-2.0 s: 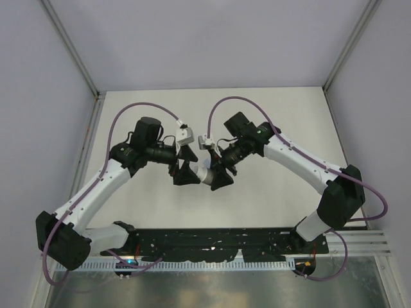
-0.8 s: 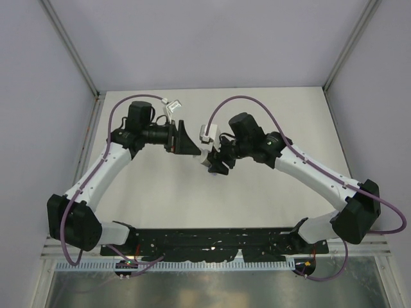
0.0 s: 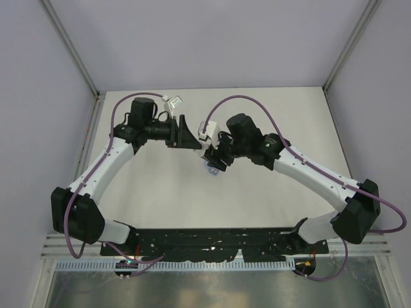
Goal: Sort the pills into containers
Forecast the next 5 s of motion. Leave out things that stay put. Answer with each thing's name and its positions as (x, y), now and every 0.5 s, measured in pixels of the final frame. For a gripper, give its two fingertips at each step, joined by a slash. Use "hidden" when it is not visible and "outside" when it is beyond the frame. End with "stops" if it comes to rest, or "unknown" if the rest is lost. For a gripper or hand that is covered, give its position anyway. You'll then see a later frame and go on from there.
white pill bottle with blue label: (208, 155) (208, 156) (209, 160) (210, 167) (206, 170) (204, 166) (205, 158) (205, 151) (206, 152) (208, 154) (209, 161)
robot's left gripper: (195, 146)/(201, 146) (199, 147)/(203, 147) (200, 151)/(203, 152) (201, 159)/(202, 164) (202, 168)/(201, 179) (194, 150)/(198, 165) (193, 142)/(200, 144) (193, 145)/(200, 145) (197, 147)/(201, 146) (199, 148)/(202, 148) (201, 157)/(202, 161)
robot's right gripper: (208, 164)/(213, 151) (209, 165)/(214, 153) (210, 169)/(214, 157) (211, 180)/(211, 169) (213, 188)/(211, 179) (211, 177)/(212, 166) (208, 163)/(212, 151) (208, 160)/(214, 148) (208, 160)/(214, 148) (208, 161)/(213, 149) (211, 173)/(213, 162)

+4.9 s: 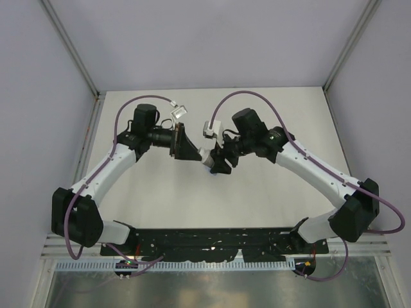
white pill bottle with blue label: (209, 159) (205, 171) (206, 162) (202, 155) (205, 153) (205, 153) (208, 159) (207, 168) (204, 162) (205, 157) (207, 155)
robot's left gripper: (201, 155)/(202, 158) (202, 165)/(201, 176) (192, 148)/(198, 157) (192, 144)/(199, 146) (194, 148)/(202, 149) (197, 149)/(200, 149) (200, 154)/(202, 156) (200, 162)/(201, 168) (200, 158)/(201, 172) (196, 144)/(203, 149) (197, 146)/(202, 147)
robot's right gripper: (211, 171)/(213, 159) (208, 184)/(207, 175) (207, 174)/(208, 163) (206, 165)/(211, 152) (207, 163)/(212, 150) (207, 163)/(212, 150) (209, 169)/(213, 157) (209, 182)/(209, 172) (205, 177)/(206, 167) (205, 167)/(209, 155) (207, 163)/(212, 151)

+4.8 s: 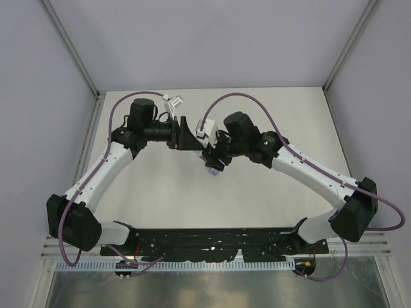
white pill bottle with blue label: (207, 155) (207, 155) (207, 158) (206, 163) stops
robot's left gripper: (197, 145)/(203, 147) (198, 147)/(202, 148) (200, 153)/(202, 156) (199, 158)/(199, 163) (197, 161)/(197, 168) (197, 152)/(199, 164) (196, 152)/(200, 157) (197, 154)/(200, 158) (198, 153)/(204, 162) (203, 157)/(208, 163) (205, 159)/(209, 163)
robot's right gripper: (206, 164)/(211, 151) (207, 163)/(212, 151) (208, 170)/(212, 158) (207, 177)/(208, 166) (206, 181)/(206, 171) (205, 178)/(206, 167) (206, 173)/(208, 161) stops

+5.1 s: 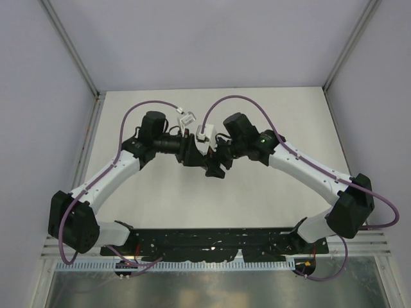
white pill bottle with blue label: (204, 162) (192, 153) (172, 149) (170, 156) stops
robot's left gripper: (205, 159)/(209, 163) (187, 149)/(192, 152) (164, 145)/(174, 147) (163, 154)/(173, 154) (163, 154)/(173, 154) (160, 153)/(175, 154) (157, 146)/(176, 148) (159, 141)/(178, 146) stops
robot's right gripper: (206, 174)/(211, 159) (209, 174)/(215, 156) (219, 169)/(229, 152) (221, 166)/(231, 149) (221, 167)/(231, 150) (221, 166)/(231, 150) (222, 166)/(232, 150) (228, 170)/(233, 153) (229, 170)/(233, 154) (226, 172)/(229, 158) (225, 174)/(227, 160)

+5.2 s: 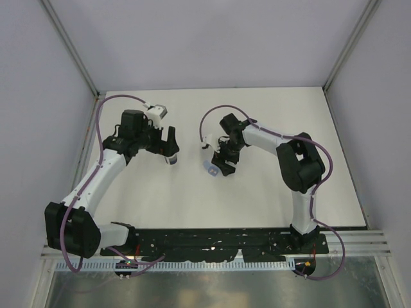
small translucent blue pill box: (211, 169) (206, 172) (200, 174) (197, 175) stops
robot's left gripper: (160, 142)/(178, 148) (161, 142)/(178, 148) (158, 142)/(177, 148) (153, 140)/(172, 145) (150, 140)/(169, 145) (145, 138)/(164, 142) stops
robot's right gripper: (224, 175)/(226, 162) (224, 182)/(225, 169) (220, 188)/(221, 174) (216, 193)/(217, 178) (214, 189)/(215, 174) (212, 184)/(213, 168) (210, 183)/(211, 169) (210, 183)/(210, 170) (209, 182)/(209, 172) (209, 182)/(209, 173) (211, 184)/(212, 175)

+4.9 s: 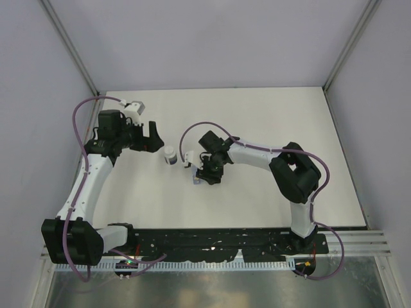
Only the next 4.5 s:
small translucent blue pill box: (196, 175) (198, 172) (195, 163) (194, 160) (195, 158) (196, 157) (196, 156) stops
robot's left gripper: (144, 139)/(163, 142) (149, 143)/(167, 145) (162, 143)/(176, 141) (182, 148)/(193, 142) (189, 154)/(198, 149) (194, 156)/(200, 153) (197, 157)/(201, 155) stops
robot's right gripper: (211, 183)/(211, 174) (212, 182)/(213, 173) (210, 173)/(211, 163) (209, 170)/(210, 159) (210, 168)/(212, 157) (211, 167)/(213, 156) (211, 166)/(213, 155) (212, 165)/(215, 154) stops

